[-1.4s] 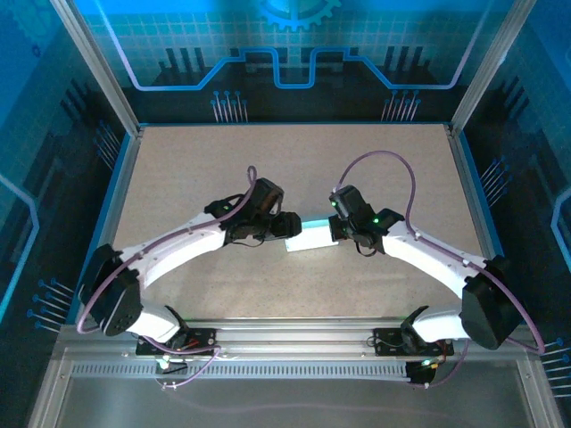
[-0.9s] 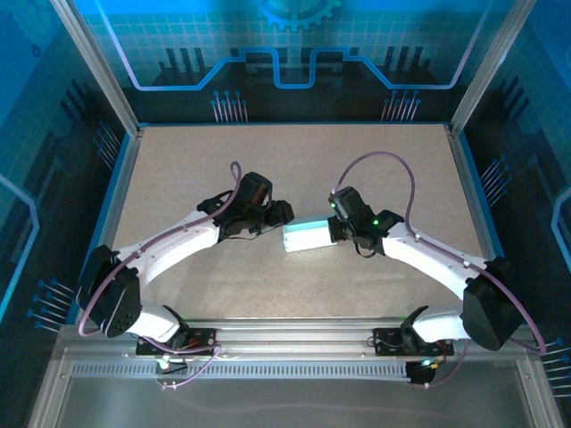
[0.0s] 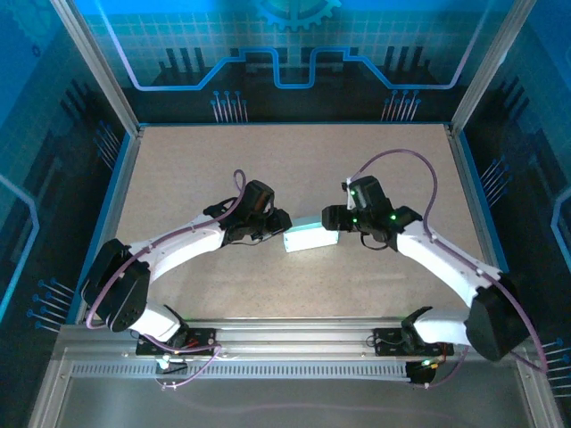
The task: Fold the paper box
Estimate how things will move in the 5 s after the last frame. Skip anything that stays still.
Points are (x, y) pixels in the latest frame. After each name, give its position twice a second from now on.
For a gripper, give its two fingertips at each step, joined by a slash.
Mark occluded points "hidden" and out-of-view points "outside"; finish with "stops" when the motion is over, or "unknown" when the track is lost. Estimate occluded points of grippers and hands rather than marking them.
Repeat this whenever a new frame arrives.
light blue paper box: (310, 233) (311, 231) (312, 230) (312, 231) (312, 231) (312, 231) (312, 231) (313, 226) (312, 218) stops
robot's left gripper: (279, 229)/(287, 225) (281, 231)/(287, 228) (285, 227)/(286, 227) (278, 230)/(289, 226) (283, 204)/(306, 220) (303, 203)/(309, 228) (300, 216)/(303, 233) (302, 220)/(303, 230) (300, 204)/(299, 222) (286, 189)/(299, 219) (212, 195)/(241, 205)
robot's right gripper: (327, 217)/(348, 216) (334, 222)/(342, 224) (337, 220)/(339, 221) (338, 220)/(340, 220) (344, 213)/(363, 220) (357, 220)/(376, 229) (357, 221)/(376, 230) (357, 221)/(376, 230) (358, 222)/(376, 231) (354, 222)/(380, 229) (369, 211)/(400, 209)

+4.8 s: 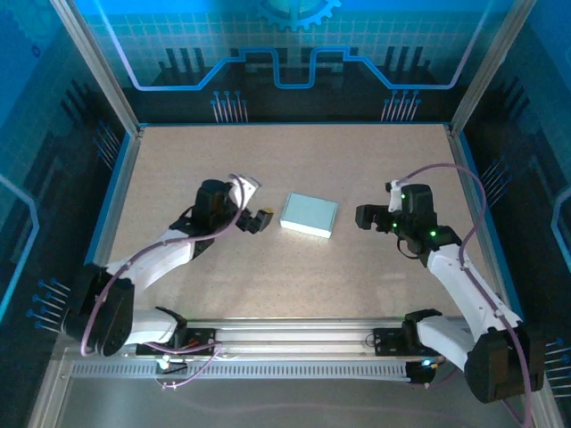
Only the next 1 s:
robot's left gripper: (246, 191)/(269, 210) (195, 202)/(224, 207) (185, 199)/(214, 199)
robot's right gripper: (361, 211)/(391, 212) (376, 212)/(406, 210) (369, 205)/(399, 201)

